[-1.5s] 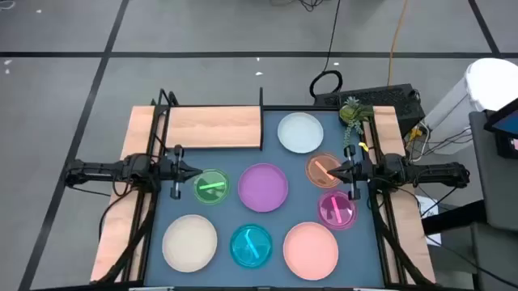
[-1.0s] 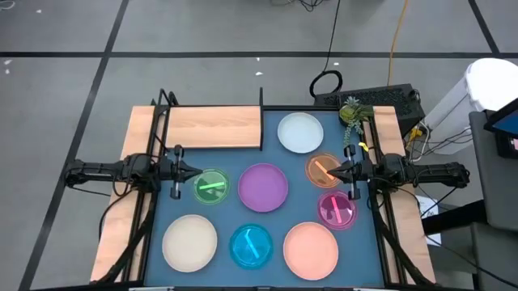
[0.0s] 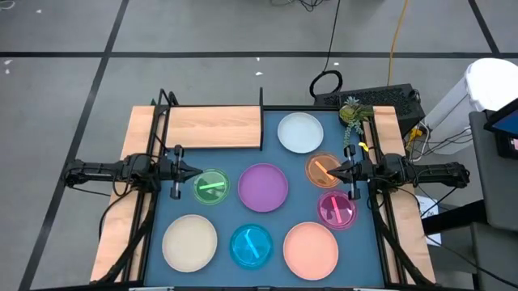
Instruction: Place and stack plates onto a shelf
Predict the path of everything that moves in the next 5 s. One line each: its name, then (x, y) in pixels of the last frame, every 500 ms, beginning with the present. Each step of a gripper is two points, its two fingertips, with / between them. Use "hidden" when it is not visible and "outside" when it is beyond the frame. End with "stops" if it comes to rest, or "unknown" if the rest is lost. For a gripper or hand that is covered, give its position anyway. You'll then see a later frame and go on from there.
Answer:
robot's left gripper: (203, 173)/(203, 173) (203, 172)/(203, 173) (203, 172)/(203, 173) (203, 172)/(203, 173) (203, 172)/(203, 173) (203, 173)/(203, 173) (203, 172)/(203, 173) (201, 170)/(201, 171) (195, 155)/(195, 155) (199, 144)/(199, 144) (216, 146)/(216, 147)
robot's right gripper: (326, 173)/(326, 173) (326, 172)/(326, 172) (326, 171)/(326, 171) (326, 169)/(326, 169) (323, 157)/(323, 157) (317, 146)/(317, 146) (308, 147)/(308, 147) (301, 155)/(301, 155) (302, 157)/(302, 157) (299, 162)/(299, 162) (300, 167)/(300, 167)

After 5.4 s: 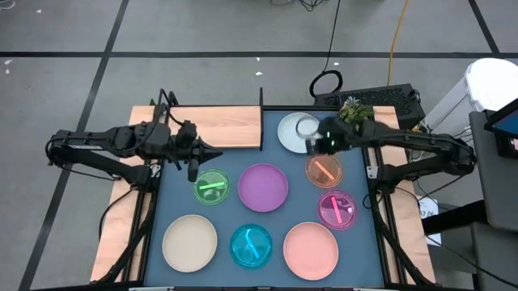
pale blue plate: (300, 133) (300, 133) (300, 133) (300, 133) (300, 133) (301, 132) (304, 131) (307, 130) (311, 128) (308, 124) (291, 122)
robot's right gripper: (314, 149)/(314, 149) (322, 133)/(322, 133) (319, 131)/(321, 131) (318, 129)/(325, 130) (318, 137)/(325, 138) (319, 139)/(323, 140) (319, 139)/(319, 139) (322, 134)/(322, 134) (334, 135)/(334, 135) (333, 127)/(333, 128) (317, 124)/(317, 124)

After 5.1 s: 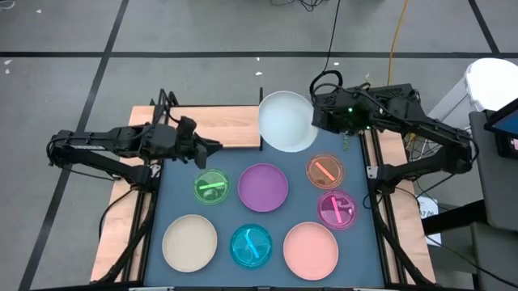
pale blue plate: (288, 121) (270, 134) (269, 134) (269, 133) (269, 133) (267, 131) (266, 130) (265, 129) (261, 120) (244, 118) (216, 112)
robot's left gripper: (220, 142)/(223, 145) (222, 129)/(227, 128) (232, 133)/(239, 133) (235, 128)/(242, 128) (242, 128)/(245, 129) (244, 128)/(244, 128) (241, 124)/(242, 125) (239, 122)/(240, 122) (235, 115)/(236, 115) (219, 113)/(220, 113) (192, 110)/(193, 110)
robot's right gripper: (313, 124)/(313, 124) (295, 133)/(295, 133) (291, 133)/(291, 133) (292, 132)/(292, 132) (292, 131)/(292, 131) (285, 128)/(291, 128) (285, 128)/(297, 128) (280, 122)/(294, 122) (278, 120)/(291, 122) (282, 114)/(293, 116) (287, 114)/(296, 113)

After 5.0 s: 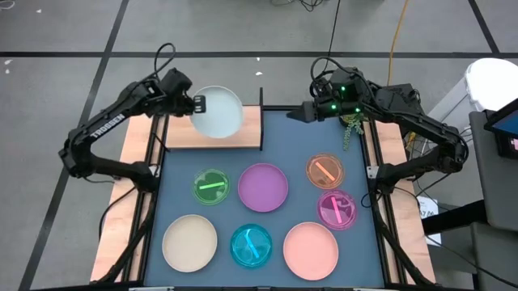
pale blue plate: (216, 112) (215, 124) (206, 126) (203, 127) stops
robot's left gripper: (192, 110)/(193, 110) (191, 131)/(192, 131) (188, 140)/(189, 140) (186, 141)/(187, 141) (183, 141)/(183, 140) (180, 143)/(182, 140) (190, 146)/(193, 144) (216, 136)/(219, 136) (220, 134)/(229, 140) (216, 135)/(224, 140) (212, 136)/(217, 139)
robot's right gripper: (287, 114)/(296, 113) (290, 110)/(299, 108) (292, 105)/(301, 104) stops

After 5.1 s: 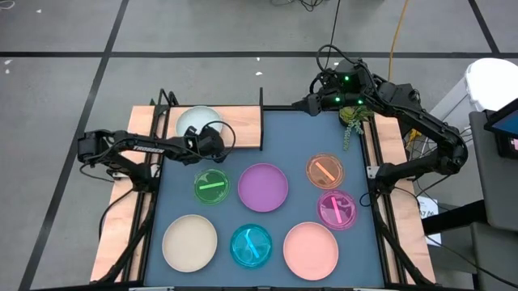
robot's left gripper: (212, 137)/(216, 140) (210, 137)/(214, 141) (206, 139)/(211, 142) (203, 136)/(208, 139) (205, 140)/(210, 143) (207, 137)/(212, 140) (212, 153)/(215, 156) (215, 171)/(216, 175) (215, 172)/(216, 176) (215, 167)/(216, 172) (215, 166)/(217, 171)
robot's right gripper: (293, 104)/(302, 99) (291, 96)/(300, 94) (291, 96)/(300, 94) (291, 96)/(300, 94) (291, 95)/(300, 95) (289, 127)/(300, 127) (300, 155)/(315, 153) (313, 169)/(330, 162) (307, 180)/(319, 173) (310, 184)/(318, 178) (315, 185)/(319, 181)

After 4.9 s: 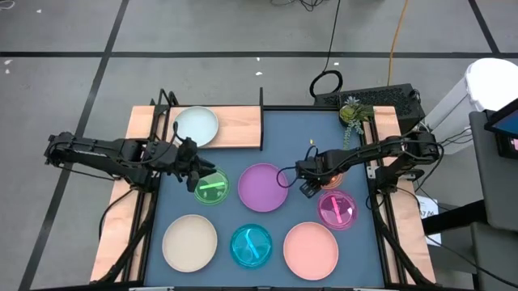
translucent orange plate: (324, 170) (327, 171) (329, 171) (326, 170) (320, 167) (314, 162) (308, 157) (302, 150) (295, 143) (283, 136) (271, 131)
robot's right gripper: (314, 185)/(319, 181) (316, 184)/(318, 181) (316, 182)/(316, 182) (313, 183)/(313, 183) (310, 180)/(310, 180) (311, 173)/(311, 173) (310, 170)/(310, 170) (305, 166)/(305, 166) (302, 159)/(302, 159) (288, 150)/(288, 150) (263, 140)/(263, 140)

